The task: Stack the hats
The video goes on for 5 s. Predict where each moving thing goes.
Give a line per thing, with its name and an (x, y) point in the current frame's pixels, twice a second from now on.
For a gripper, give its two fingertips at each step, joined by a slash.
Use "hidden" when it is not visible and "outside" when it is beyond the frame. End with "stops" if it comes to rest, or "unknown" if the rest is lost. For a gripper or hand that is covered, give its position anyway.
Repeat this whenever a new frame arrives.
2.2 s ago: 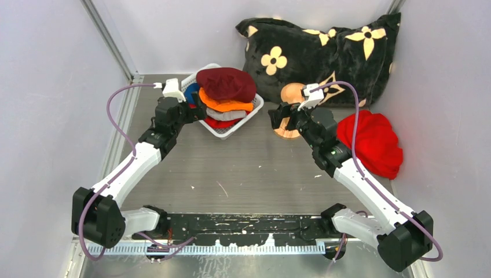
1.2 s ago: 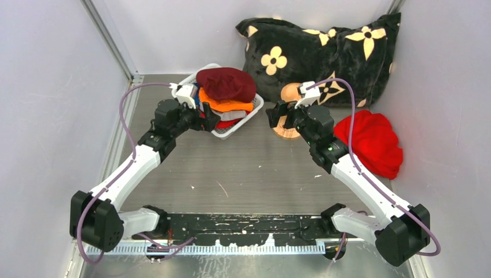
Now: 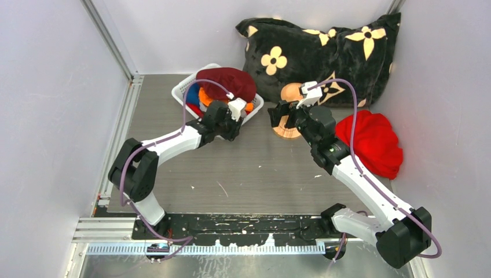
white plastic basket: (217, 100) (189, 99) (154, 98) (158, 93) stops
maroon bucket hat: (226, 84) (194, 82) (154, 79) (158, 75) stops
orange bucket hat: (226, 98) (195, 96) (158, 93) (161, 87) stops
grey bucket hat: (225, 109) (197, 106) (163, 101) (167, 95) stops
blue hat: (196, 95) (171, 100) (140, 107) (143, 100) stops
folded red hat: (215, 114) (192, 111) (162, 108) (168, 102) stops
wooden hat stand: (291, 111) (291, 111) (291, 111) (291, 111) (291, 111) (291, 111) (291, 111) (290, 111) (289, 111) (283, 111) (274, 112)
robot's left gripper: (232, 129)/(238, 133) (226, 125)/(229, 126) (193, 106)/(196, 107) (195, 99)/(202, 100) (192, 93)/(207, 95) (222, 87)/(239, 91) (227, 96)/(243, 99) (243, 102)/(258, 105) (263, 102)/(277, 105) (263, 103)/(278, 106) (254, 107)/(269, 111)
robot's right gripper: (269, 108)/(291, 104) (270, 109)/(292, 105) (270, 109)/(293, 104) (275, 109)/(298, 106) (290, 99)/(315, 102) (304, 89)/(325, 97) (296, 86)/(314, 94) (292, 88)/(309, 94) (290, 88)/(307, 95) (286, 90)/(302, 96) (273, 95)/(289, 99)

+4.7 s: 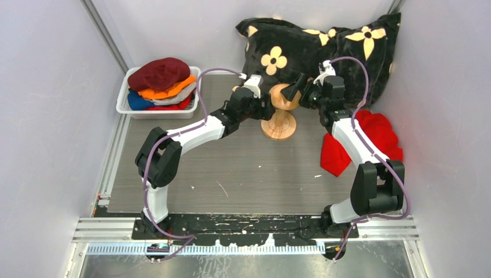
wooden hat stand: (281, 111) (271, 113) (265, 113) (263, 110) (258, 109) (251, 110) (248, 112) stops
robot's left gripper: (260, 106)/(275, 110) (250, 106)/(266, 110) (235, 114)/(251, 118) (229, 114)/(246, 119) (225, 116)/(241, 120) (218, 119)/(235, 123) (205, 119)/(223, 122) (169, 80)/(191, 74) (170, 90)/(189, 85) (169, 86)/(188, 83) (166, 76)/(186, 73)
robot's right gripper: (281, 91)/(297, 96) (268, 99)/(284, 102) (261, 104)/(276, 106) (260, 98)/(276, 99) (258, 95)/(274, 96) (243, 107)/(259, 106) (243, 115)/(259, 112) (263, 104)/(285, 100) stops

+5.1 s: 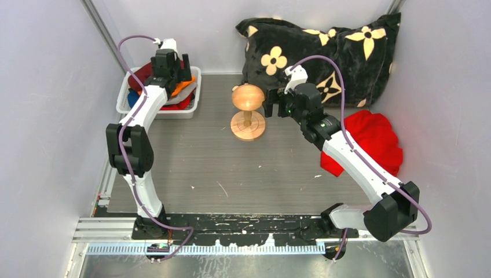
maroon bucket hat: (159, 75) (159, 75) (159, 74) (168, 67) (207, 39) (231, 80) (243, 96) (249, 98) (250, 106) (246, 111) (246, 111)
robot's left gripper: (166, 75)/(186, 73) (170, 78)/(186, 78) (172, 76)/(177, 76) (178, 63)/(179, 64) (198, 24)/(199, 25) (229, 62)/(229, 63) (247, 87)/(248, 88) (255, 87)/(255, 88) (258, 82)/(266, 90) (244, 83)/(257, 93) (176, 64)/(194, 64)
robot's right gripper: (264, 102)/(287, 98) (265, 102)/(287, 98) (265, 102)/(287, 98) (265, 103)/(288, 98) (274, 98)/(297, 95) (290, 89)/(314, 88) (289, 90)/(313, 89) (290, 89)/(314, 89) (291, 91)/(315, 91) (284, 96)/(305, 96) (281, 97)/(302, 97)

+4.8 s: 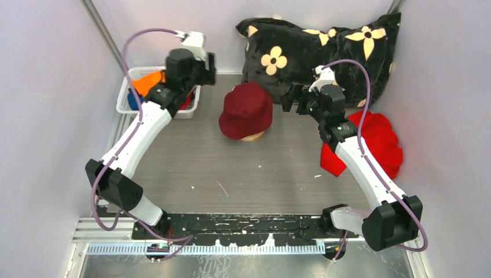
orange bucket hat: (162, 86) (162, 86) (162, 85) (162, 84) (170, 74) (206, 52) (226, 70) (238, 83) (246, 88) (247, 92) (239, 96)
robot's left gripper: (198, 67)/(216, 70) (167, 77)/(183, 75) (168, 86)/(182, 84) (171, 93)/(183, 91) (176, 87)/(177, 87) (192, 41)/(192, 41) (213, 49)/(214, 49) (236, 70)/(237, 70) (248, 76)/(249, 76) (234, 69)/(235, 69) (232, 73)/(233, 73)
robot's right gripper: (282, 97)/(303, 97) (281, 98)/(301, 97) (281, 98)/(302, 97) (281, 98)/(302, 97) (281, 98)/(302, 97) (281, 98)/(302, 97) (277, 97)/(297, 93) (268, 94)/(283, 90) (267, 94)/(282, 90) (263, 87)/(278, 84) (255, 88)/(266, 86)

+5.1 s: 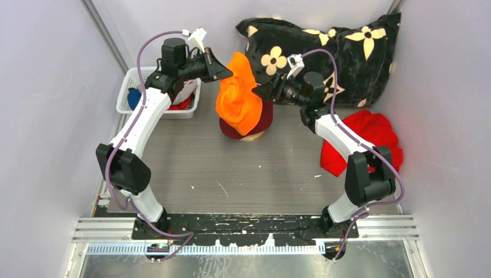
orange bucket hat: (239, 96) (239, 96) (239, 96) (237, 96) (235, 96) (220, 85) (209, 80) (208, 84) (226, 95) (244, 105) (248, 107)
robot's left gripper: (232, 73)/(233, 73) (232, 73)/(233, 73) (232, 73)/(232, 73) (231, 73)/(232, 72) (229, 72)/(230, 72) (212, 66)/(213, 66) (183, 57)/(184, 57) (193, 60)/(193, 60) (220, 60)/(223, 59) (219, 65)/(226, 62) (214, 79)/(221, 78)
robot's right gripper: (252, 90)/(262, 88) (247, 90)/(256, 88) (246, 88)/(256, 86) (249, 88)/(253, 87) (251, 87)/(251, 87) (248, 80)/(248, 80) (220, 77)/(220, 77) (230, 81)/(230, 81) (258, 84)/(258, 84) (273, 93)/(273, 93) (278, 105)/(278, 105)

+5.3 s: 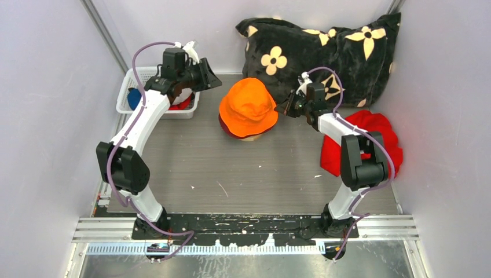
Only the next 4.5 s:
grey bucket hat: (168, 94) (168, 94) (168, 94) (170, 92) (177, 83) (193, 69) (235, 72) (253, 94) (252, 103) (250, 104)
blue hat: (143, 99) (143, 99) (143, 99) (145, 99) (151, 96) (156, 94) stops
robot's left gripper: (213, 84)/(221, 82) (200, 79)/(211, 77) (177, 87)/(191, 85) (170, 94)/(183, 93) (178, 101)/(178, 101) (193, 61)/(194, 61) (225, 59)/(225, 59) (250, 98)/(251, 98) (247, 114)/(248, 115) (247, 113)/(247, 114)
robot's right gripper: (277, 109)/(277, 109) (272, 108)/(286, 112) (281, 92)/(299, 95) (281, 95)/(299, 98) (281, 94)/(300, 97) (281, 89)/(300, 92) (281, 87)/(300, 89) (278, 75)/(295, 77) (272, 84)/(286, 87) (258, 95)/(268, 98)

